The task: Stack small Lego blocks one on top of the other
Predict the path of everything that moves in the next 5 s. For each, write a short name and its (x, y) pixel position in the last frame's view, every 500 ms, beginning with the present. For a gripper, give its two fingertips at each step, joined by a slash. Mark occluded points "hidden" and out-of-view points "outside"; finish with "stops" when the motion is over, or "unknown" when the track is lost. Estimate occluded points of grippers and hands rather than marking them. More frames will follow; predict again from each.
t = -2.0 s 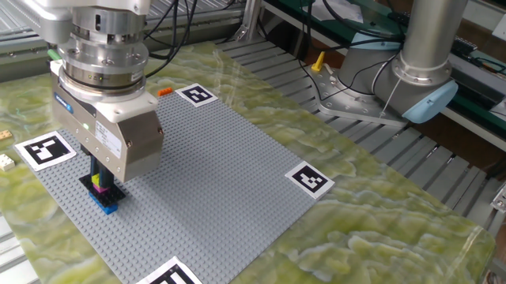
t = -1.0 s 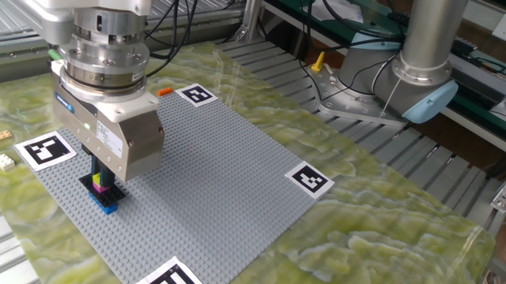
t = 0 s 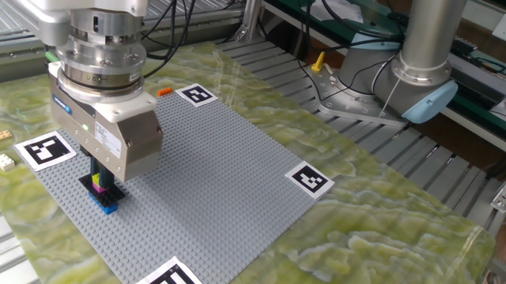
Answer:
lime green Lego brick: (99, 179) (92, 182) (92, 181) (96, 169) (94, 172) (96, 175) (97, 177) stops

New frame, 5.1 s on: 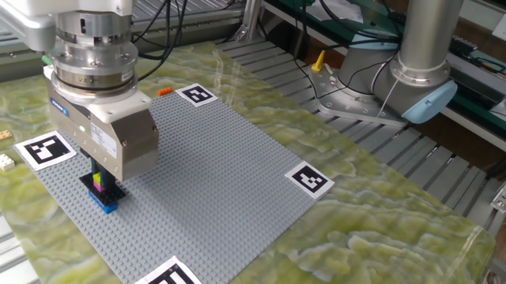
gripper: (107, 184)/(103, 180) (113, 187)/(107, 183) (121, 197)/(88, 174) (123, 186)/(101, 170) (126, 190)/(104, 173) (127, 197)/(105, 180) (130, 199)/(109, 182) (132, 200)/(111, 183) (132, 201)/(111, 184) (134, 196)/(114, 179) (134, 195)/(113, 178)

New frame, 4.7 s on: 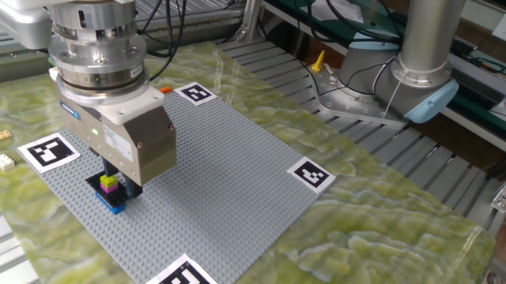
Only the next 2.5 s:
gripper: (134, 194)/(114, 178) (133, 195)/(113, 179) (132, 194)/(112, 177) (133, 192)/(113, 175) (127, 178)/(117, 170) (102, 155)/(91, 147)

